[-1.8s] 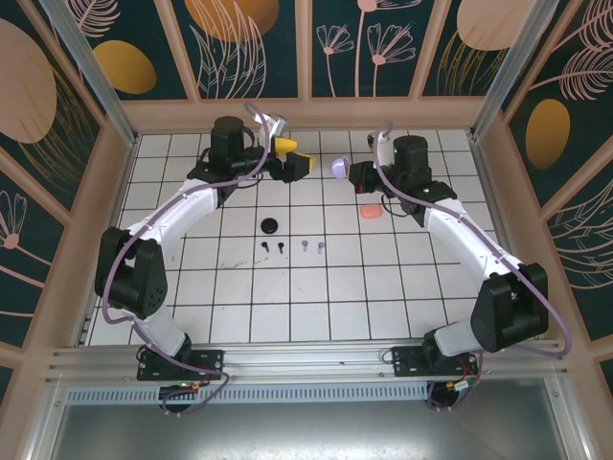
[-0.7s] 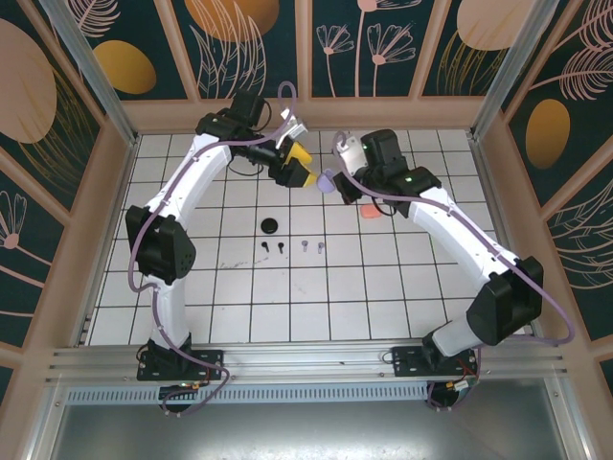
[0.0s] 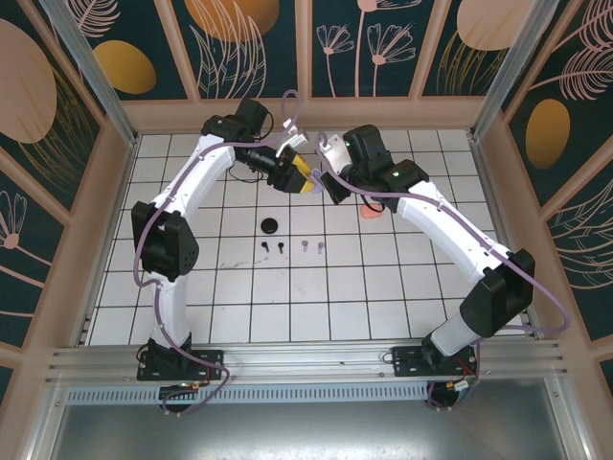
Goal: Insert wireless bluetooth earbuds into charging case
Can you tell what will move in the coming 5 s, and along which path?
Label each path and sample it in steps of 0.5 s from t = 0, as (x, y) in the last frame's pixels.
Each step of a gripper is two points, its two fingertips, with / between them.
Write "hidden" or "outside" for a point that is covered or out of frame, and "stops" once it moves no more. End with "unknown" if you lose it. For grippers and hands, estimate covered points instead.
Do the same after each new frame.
purple charging case: (315, 182) (315, 182) (313, 176) (312, 174) (312, 173) (312, 174) (309, 170) (302, 160) (295, 151) (260, 134) (232, 123)
robot's left gripper: (312, 175)/(314, 187) (313, 178)/(314, 187) (315, 180)/(315, 187) (315, 177)/(315, 185) (315, 172)/(315, 179) (313, 169)/(313, 177) (313, 170)/(313, 178) (312, 171)/(312, 174) (301, 156)/(302, 159) (256, 128)/(260, 130) (220, 134)/(226, 135)
robot's right gripper: (325, 177)/(325, 176) (324, 176)/(324, 176) (321, 173)/(322, 173) (322, 171)/(322, 171) (322, 170)/(322, 169) (321, 170)/(321, 170) (321, 170)/(321, 169) (323, 167)/(324, 166) (333, 159)/(352, 152) (322, 216)/(339, 216) (295, 221)/(311, 221)

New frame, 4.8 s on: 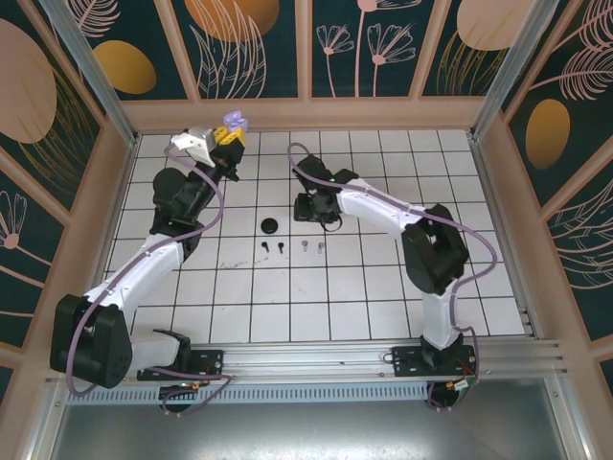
purple charging case: (236, 123) (227, 125) (219, 126) (222, 128) (226, 129) (231, 129) (236, 129) (258, 154) (275, 163) (288, 160) (301, 158)
robot's left gripper: (233, 126)/(238, 128) (211, 131)/(216, 132) (218, 130)/(223, 131) (221, 131)/(226, 132) (224, 132)/(229, 133) (230, 131)/(235, 132) (234, 134)/(239, 136) (255, 160)/(259, 163) (286, 172)/(289, 176) (300, 158)/(303, 163) (302, 160)/(305, 165)
robot's right gripper: (301, 215)/(317, 215) (296, 233)/(310, 233) (297, 240)/(309, 239) (299, 242)/(309, 241) (299, 242)/(306, 242) (301, 241)/(304, 241) (313, 205)/(315, 206) (321, 159)/(324, 159) (328, 126)/(331, 126) (312, 143)/(315, 141) (304, 146)/(307, 144)

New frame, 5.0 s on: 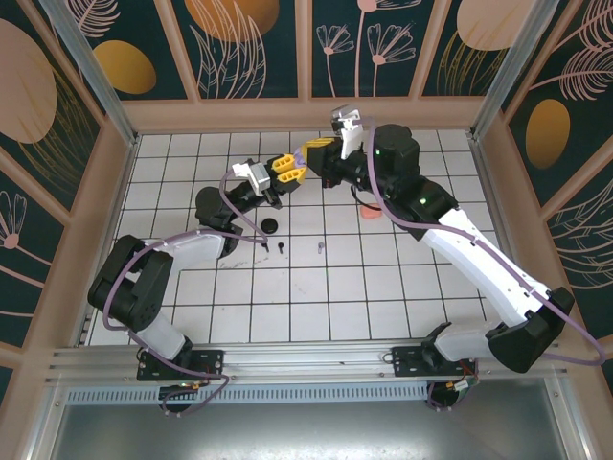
robot's right gripper: (304, 146)/(307, 144) (303, 149)/(305, 147) (303, 148)/(305, 147) (304, 149)/(305, 148) (303, 158)/(304, 156) (296, 163)/(311, 152) (338, 125)/(361, 124) (338, 164)/(342, 165) (320, 170)/(321, 170) (314, 166)/(314, 166) (305, 170)/(305, 170)

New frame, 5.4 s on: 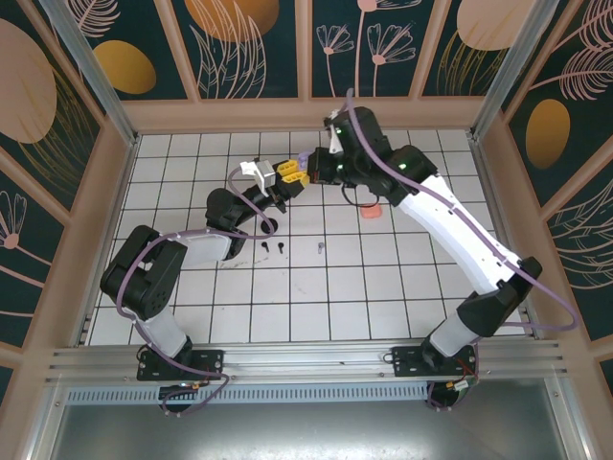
purple charging case: (306, 162) (300, 168) (272, 161) (266, 163) (261, 163) (261, 165) (263, 165) (266, 165) (269, 165) (285, 165) (298, 160)
purple earbud: hidden (304, 173) (276, 165) (270, 167) (265, 166) (264, 168) (267, 168) (270, 168) (273, 169) (289, 169) (302, 165)
robot's left gripper: (306, 165)/(308, 169) (298, 172)/(301, 176) (271, 166)/(276, 170) (266, 167)/(270, 170) (261, 167)/(265, 170) (260, 168)/(264, 171) (259, 168)/(263, 171) (261, 170)/(266, 173) (267, 169)/(271, 173) (283, 171)/(287, 175) (296, 165)/(299, 169)
robot's right gripper: (311, 164)/(311, 164) (343, 176)/(352, 177) (333, 240)/(351, 243) (319, 241)/(335, 244) (315, 242)/(328, 244) (315, 243)/(324, 245) (316, 244)/(324, 245) (319, 244)/(323, 244) (324, 212)/(326, 212) (327, 130)/(331, 130) (313, 135)/(316, 135)

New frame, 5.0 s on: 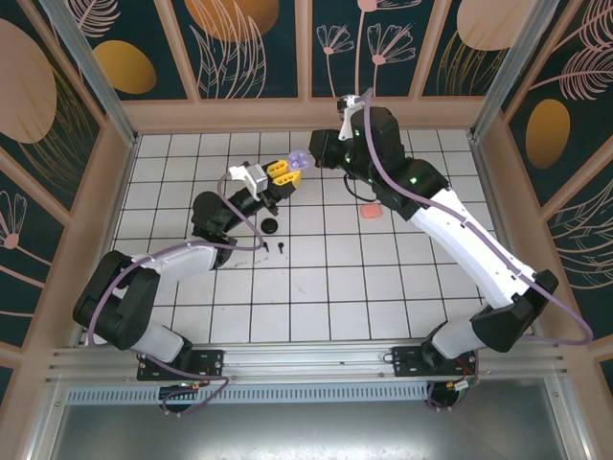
purple charging case: (298, 160) (298, 158) (298, 157) (298, 157) (299, 157) (299, 155) (302, 159) (309, 162) (316, 162) hidden hidden
robot's left gripper: (296, 164)/(299, 169) (297, 162)/(300, 167) (297, 160)/(300, 165) (297, 161)/(301, 166) (299, 161)/(302, 166) (298, 159)/(301, 164) (300, 162)/(303, 167) (307, 171)/(310, 176) (313, 161)/(316, 164) (341, 193)/(344, 192) (349, 206)/(353, 203)
robot's right gripper: (313, 135)/(316, 135) (306, 142)/(309, 142) (304, 143)/(307, 143) (304, 145)/(307, 145) (304, 153)/(306, 153) (302, 143)/(321, 144) (323, 111)/(329, 112) (303, 146)/(303, 146) (371, 161)/(380, 164) (377, 190)/(393, 197) (378, 187)/(396, 194)

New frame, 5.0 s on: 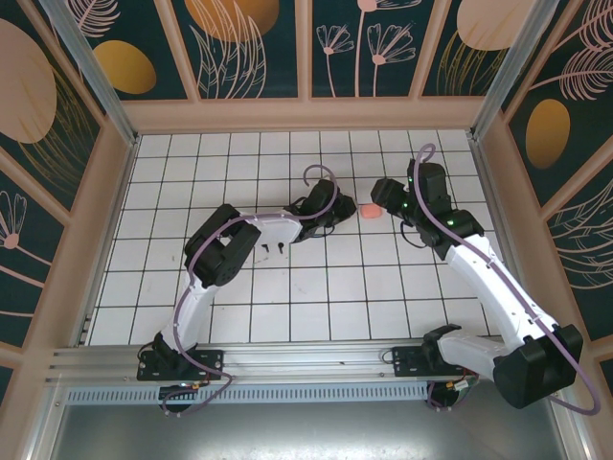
robot's left gripper: (349, 206)/(353, 203) (340, 210)/(354, 203) (310, 177)/(332, 173) (224, 157)/(259, 147) (176, 152)/(205, 134) (165, 160)/(192, 139) (171, 160)/(197, 140) (173, 160)/(199, 140) (178, 161)/(203, 141) (213, 163)/(234, 154) (265, 170)/(278, 176)
robot's right gripper: (378, 187)/(396, 194) (376, 179)/(396, 186) (372, 179)/(393, 186) (304, 214)/(325, 210) (268, 214)/(284, 202) (260, 223)/(276, 210) (261, 227)/(276, 213) (262, 231)/(277, 217) (265, 227)/(275, 218) (292, 189)/(306, 187) (313, 125)/(326, 132)

